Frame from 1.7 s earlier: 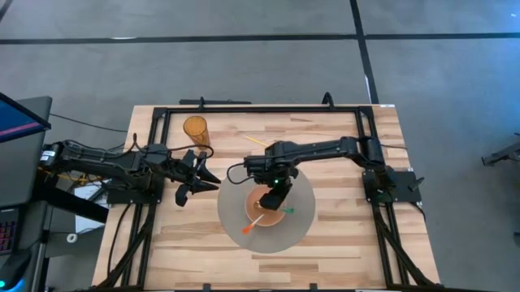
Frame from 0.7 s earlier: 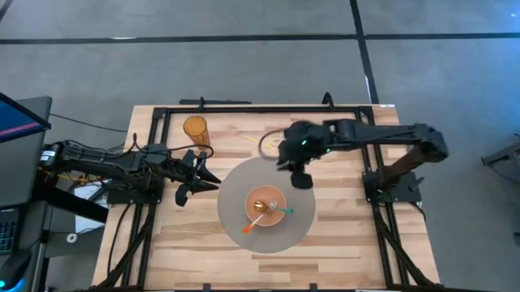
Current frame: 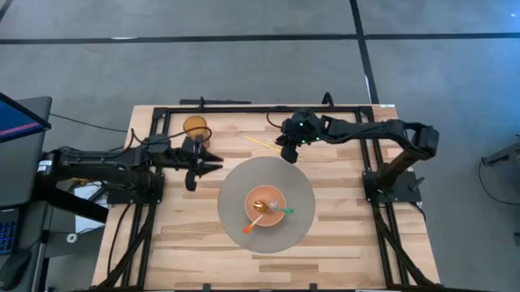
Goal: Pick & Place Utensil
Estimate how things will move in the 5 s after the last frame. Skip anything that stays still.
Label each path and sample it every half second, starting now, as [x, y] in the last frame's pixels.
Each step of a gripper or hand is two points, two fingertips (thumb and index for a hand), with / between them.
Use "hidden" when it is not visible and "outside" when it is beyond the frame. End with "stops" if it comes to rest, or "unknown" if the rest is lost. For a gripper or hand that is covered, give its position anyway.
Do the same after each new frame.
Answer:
amber plastic cup: [197, 132] [197, 132] [197, 132] [196, 130] [208, 142] [223, 157] [234, 169] [235, 172] stops
robot's left gripper: [223, 161]/[223, 166] [208, 127]/[210, 130] [203, 122]/[208, 127] [200, 132]/[205, 137] [214, 134]/[214, 135] [233, 167]/[233, 168] [238, 175]/[238, 176] [237, 175]/[238, 176] [238, 175]/[238, 179] [240, 171]/[240, 177] [216, 159]/[216, 165]
robot's right gripper: [275, 143]/[276, 140] [270, 128]/[271, 126] [272, 128]/[273, 125] [271, 131]/[271, 128] [270, 131]/[271, 128] [270, 130]/[271, 127] [270, 130]/[271, 127] [270, 130]/[271, 127] [270, 133]/[271, 130] [266, 142]/[267, 134] [279, 159]/[282, 151]

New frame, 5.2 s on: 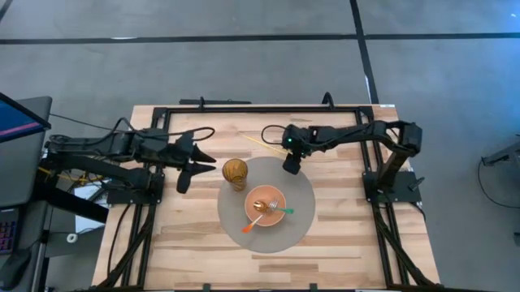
yellow straw: [274, 148] [274, 148] [272, 145] [272, 133] [270, 128] [258, 141] [245, 152] [245, 157] [245, 162] [243, 165] [241, 166]
robot's left gripper: [216, 161]/[215, 167] [219, 164]/[219, 170] [219, 163]/[219, 169] [220, 163]/[220, 169] [214, 158]/[213, 164] [207, 154]/[206, 161] stops
robot's right gripper: [286, 159]/[289, 152] [290, 162]/[293, 158] [290, 158]/[291, 157] [293, 139]/[293, 139] [299, 118]/[299, 118] [282, 119]/[282, 119] [265, 131]/[265, 131] [267, 131]/[267, 131] [261, 141]/[261, 141] [245, 151]/[245, 151] [245, 151]/[243, 152]

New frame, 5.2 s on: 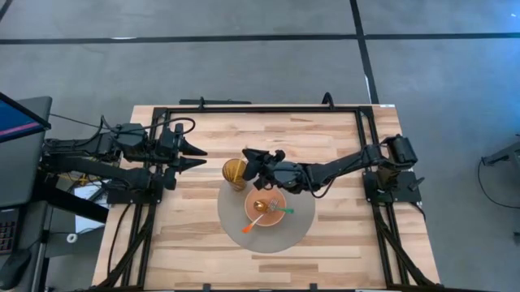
robot's left gripper: [207, 154]/[207, 161] [207, 154]/[207, 160] [207, 153]/[207, 160] [207, 153]/[206, 160] [191, 141]/[191, 148] [182, 146]/[182, 153] [186, 150]/[186, 156] [182, 151]/[183, 157] [188, 154]/[188, 160] [195, 158]/[195, 164] [201, 163]/[202, 169]
robot's right gripper: [244, 150]/[243, 151] [245, 151]/[243, 151] [258, 136]/[256, 134] [286, 95]/[287, 92] [301, 109]/[304, 104] [318, 137]/[320, 132] [325, 159]/[325, 154] [330, 160]/[330, 155] [328, 163]/[328, 158] [325, 163]/[325, 158] [323, 165]/[323, 160]

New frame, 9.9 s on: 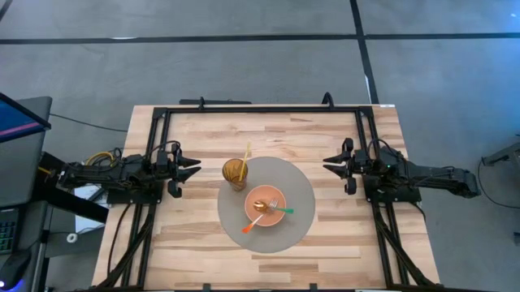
human hand: outside outside [412, 247]/[418, 238] [434, 212]/[441, 203] [456, 176]/[463, 168] [466, 170]/[470, 162] [472, 171]/[473, 164] [479, 173]/[477, 165] [483, 187]/[486, 180] [481, 191]/[485, 185] [481, 192]/[486, 187]

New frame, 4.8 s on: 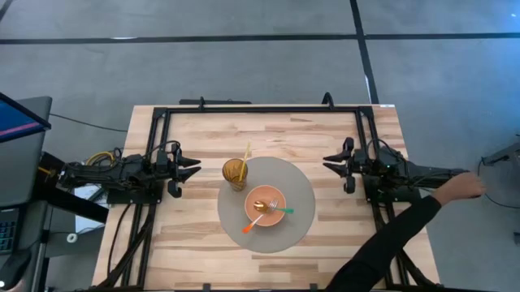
human hand: [481, 193]/[485, 188] [482, 190]/[486, 184] [471, 206]/[477, 198] [428, 273]/[443, 261] outside outside outside outside outside outside outside

